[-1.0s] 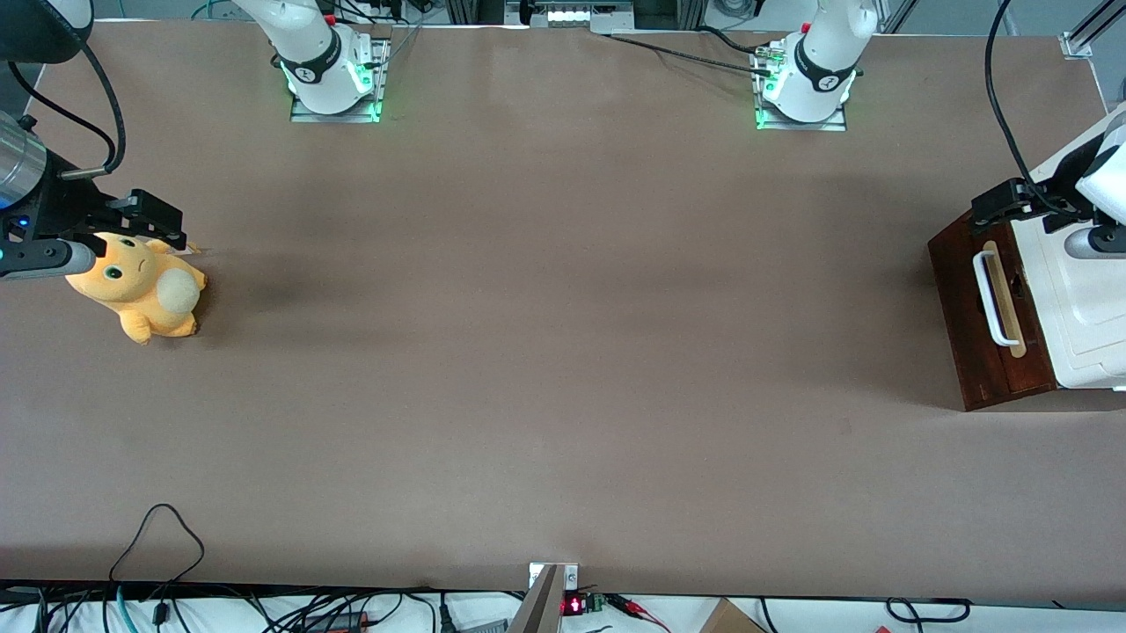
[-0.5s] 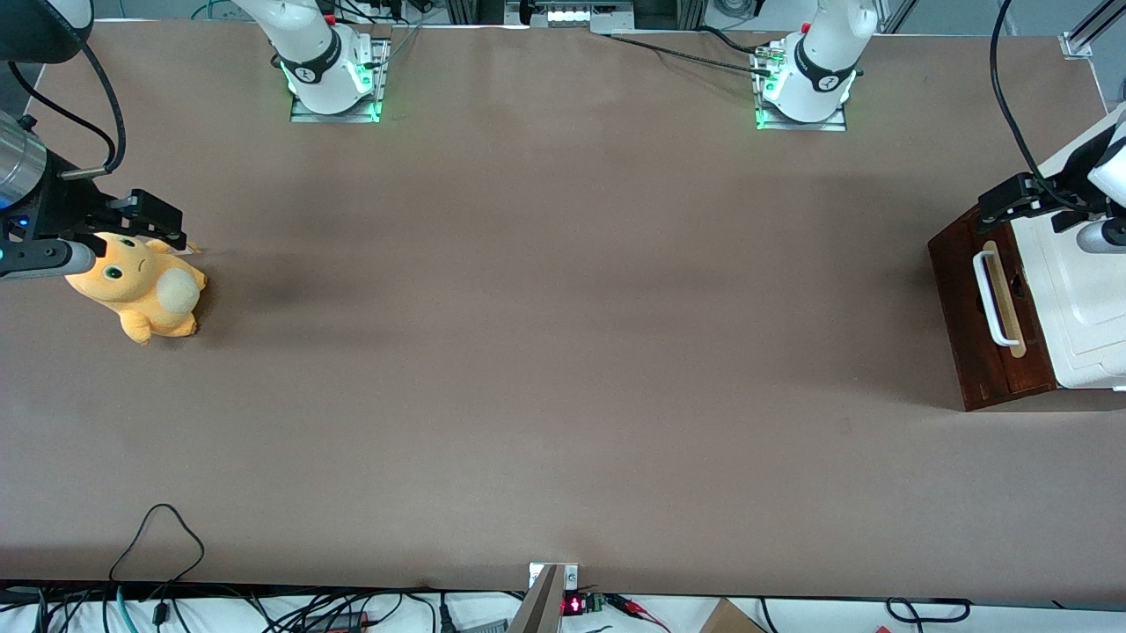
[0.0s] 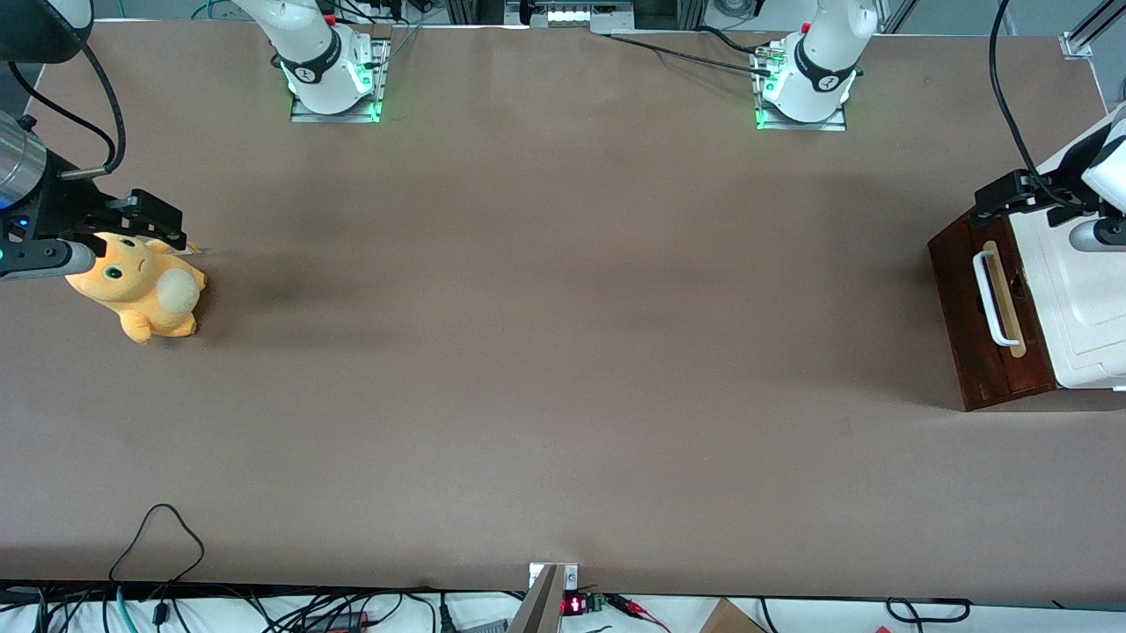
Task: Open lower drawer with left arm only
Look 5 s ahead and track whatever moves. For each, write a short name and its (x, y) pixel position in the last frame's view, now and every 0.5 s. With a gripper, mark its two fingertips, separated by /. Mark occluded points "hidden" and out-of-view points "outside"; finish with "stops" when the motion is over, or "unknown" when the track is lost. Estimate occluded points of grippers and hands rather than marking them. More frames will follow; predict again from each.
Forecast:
gripper: (974, 220)/(1046, 220) (967, 223)/(1038, 223) (961, 226)/(1045, 215) (943, 251)/(1008, 227) (947, 272)/(993, 252) (948, 270)/(986, 254) (951, 279)/(982, 266) (973, 287)/(1001, 274) (981, 289)/(1003, 279) (987, 293)/(1005, 285) (994, 295)/(1011, 287)

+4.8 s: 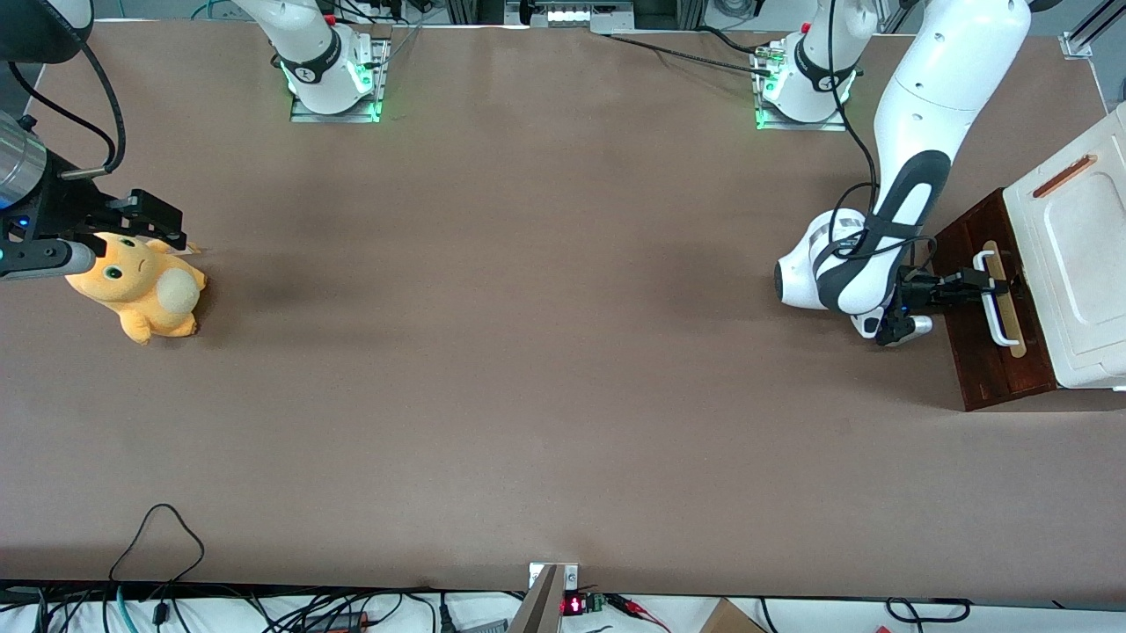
lower wooden drawer with white handle: (1050, 297) (1050, 297) (1050, 297) (1050, 297) (1050, 297) (1042, 297) (1022, 299) (1000, 300) (985, 301) stops
gripper: (993, 295)/(1011, 287) (997, 296)/(1010, 290) (998, 296)/(1012, 289) (1001, 295)/(1008, 291) (1002, 295)/(1008, 291) (998, 296)/(1005, 292) (972, 299)/(978, 296) (935, 301)/(941, 298) (924, 308)/(946, 295) (905, 309)/(951, 295) (889, 291)/(957, 280)

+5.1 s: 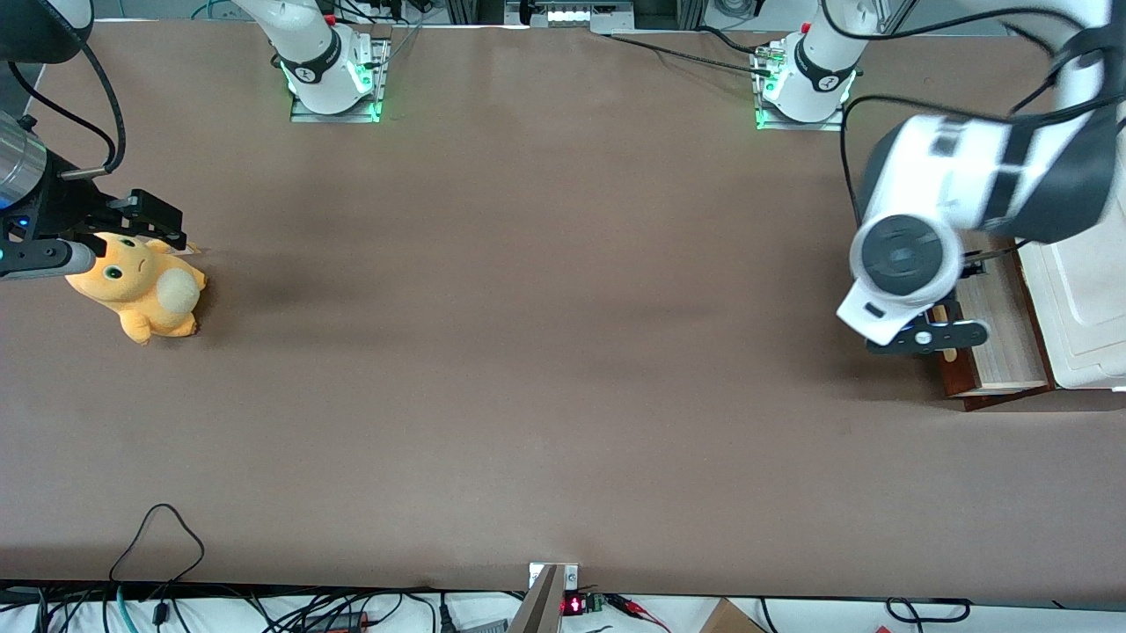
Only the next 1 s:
gripper: (884, 283)/(955, 272) (957, 257)/(1027, 253) (962, 229)/(1032, 229)

